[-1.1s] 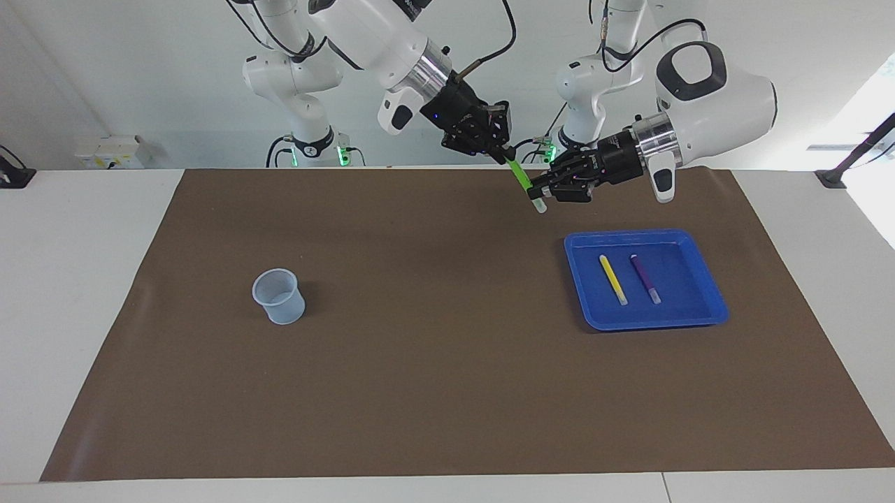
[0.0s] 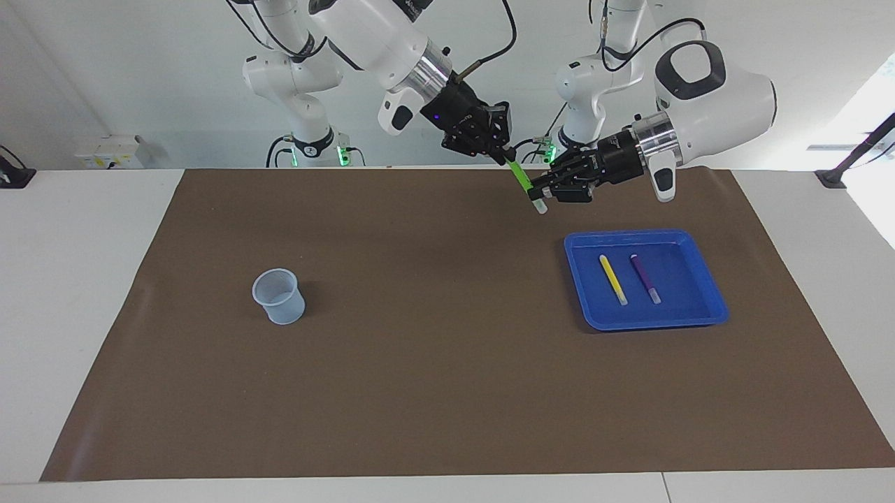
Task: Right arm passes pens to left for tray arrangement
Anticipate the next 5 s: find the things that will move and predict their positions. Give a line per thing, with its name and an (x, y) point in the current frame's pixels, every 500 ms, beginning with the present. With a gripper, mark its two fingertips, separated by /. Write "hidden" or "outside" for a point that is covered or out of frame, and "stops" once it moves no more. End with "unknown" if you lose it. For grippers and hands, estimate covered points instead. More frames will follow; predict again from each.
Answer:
green pen: (526, 186) (523, 192) (535, 201) (578, 219) (625, 233) (653, 247) (662, 261) (660, 271) stops
robot's left gripper: (531, 196)/(531, 190) (536, 200)/(535, 195) (541, 204)/(539, 198) (589, 224)/(587, 219) (639, 239)/(639, 235) (661, 252)/(665, 249) (665, 267)/(671, 266) (662, 276)/(671, 275) (663, 273)/(700, 269) (660, 248)/(701, 244) (661, 240)/(703, 236)
robot's right gripper: (506, 161)/(514, 158) (496, 160)/(531, 146) (486, 164)/(528, 149) (437, 189)/(482, 179) (355, 218)/(402, 214) (330, 221)/(379, 218) (234, 233)/(287, 232) (187, 204)/(240, 206) (188, 196)/(241, 198) stops

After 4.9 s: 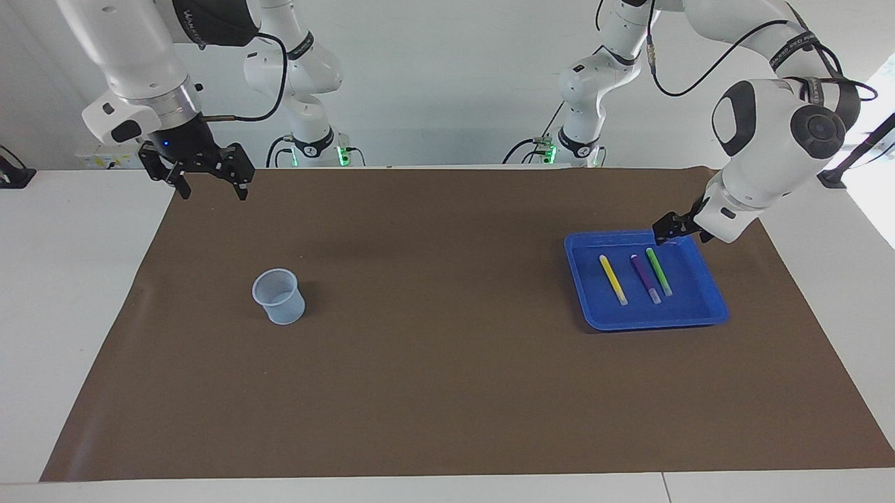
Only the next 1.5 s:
robot's left gripper: (661, 241)/(703, 238) (642, 207)/(688, 205) (647, 177)/(692, 175) (655, 177)/(703, 176)

